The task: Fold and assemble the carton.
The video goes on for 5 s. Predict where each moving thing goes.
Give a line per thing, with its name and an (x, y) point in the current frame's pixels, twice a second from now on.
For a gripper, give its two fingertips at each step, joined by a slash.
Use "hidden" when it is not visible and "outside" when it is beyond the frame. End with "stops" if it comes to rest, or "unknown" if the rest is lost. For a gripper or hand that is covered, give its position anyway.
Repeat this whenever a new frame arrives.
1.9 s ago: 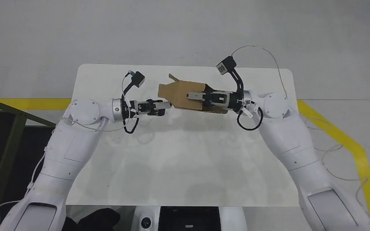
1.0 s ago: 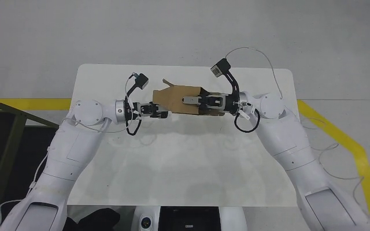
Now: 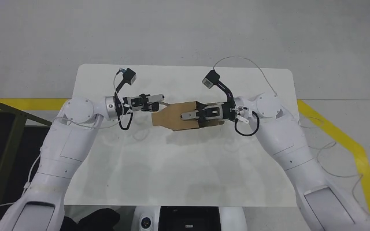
brown cardboard carton: (186, 116) (186, 113) (185, 110) (185, 110) (192, 104) (193, 104) (192, 105) (191, 106) (189, 107) (189, 107) (192, 110)
robot's left gripper: (158, 104)/(162, 97) (160, 108)/(164, 102) (164, 108)/(168, 102) (164, 107)/(168, 101) (156, 100)/(159, 92) (159, 103)/(165, 100) (158, 106)/(165, 100) (161, 108)/(167, 102) (165, 110)/(171, 106) (169, 109)/(174, 105) (159, 104)/(164, 99)
robot's right gripper: (181, 116)/(181, 116) (182, 110)/(182, 110) (180, 111)/(180, 111) (179, 111)/(179, 111) (188, 101)/(188, 101) (188, 102)/(188, 102) (186, 102)/(186, 102) (181, 104)/(181, 105) (178, 106)/(178, 106) (178, 107)/(178, 107) (183, 107)/(183, 107)

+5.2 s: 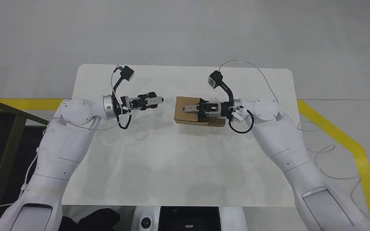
brown cardboard carton: (194, 112) (194, 121) (194, 123) (194, 124) (194, 124) (194, 124) (193, 124) (190, 125) (187, 126) stops
robot's left gripper: (157, 100)/(162, 100) (153, 94)/(163, 108) (155, 93)/(166, 121) (162, 102)/(170, 136) (172, 105)/(179, 138) stops
robot's right gripper: (183, 109)/(183, 109) (180, 119)/(181, 120) (181, 114)/(189, 123) (192, 111)/(197, 120) (204, 114)/(208, 116) (207, 112)/(208, 112) (207, 140)/(207, 140) (199, 132)/(199, 132) (189, 130)/(189, 130) (188, 128)/(188, 128) (196, 126)/(196, 126)

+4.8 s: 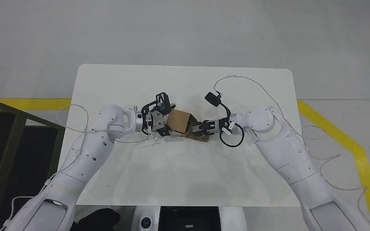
robot's right gripper: (191, 129)/(192, 129) (196, 125)/(196, 125) (186, 128)/(187, 128) (182, 127)/(182, 127) (187, 119)/(187, 119) (195, 116)/(195, 116) (212, 118)/(218, 120) (206, 122)/(213, 125) (198, 120)/(204, 123) (189, 119)/(194, 122) (190, 118)/(193, 121)

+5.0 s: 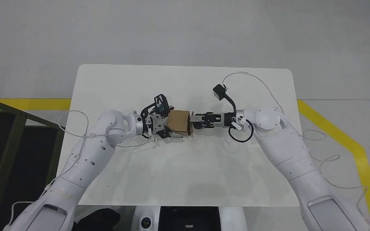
robot's left gripper: (172, 109)/(182, 138) (172, 110)/(182, 138) (172, 110)/(182, 139) (172, 110)/(182, 139) (172, 110)/(182, 139) (173, 110)/(182, 139) (172, 110)/(182, 139) (172, 110)/(182, 139) (172, 110)/(181, 138) (168, 102)/(178, 131) (152, 84)/(167, 112)
robot's right gripper: (190, 118)/(193, 121) (190, 119)/(192, 122) (189, 121)/(191, 123) (191, 122)/(193, 124) (188, 122)/(191, 124) (185, 121)/(188, 123) (190, 120)/(192, 122) (191, 128)/(191, 128) (187, 128)/(187, 128) (191, 120)/(195, 123) (214, 99)/(217, 98)

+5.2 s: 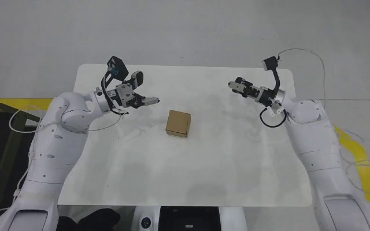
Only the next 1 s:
robot's left gripper: (142, 75)/(159, 102) (126, 64)/(144, 88) (124, 62)/(142, 85)
robot's right gripper: (230, 84)/(232, 82) (253, 62)/(266, 58) (256, 59)/(272, 54)

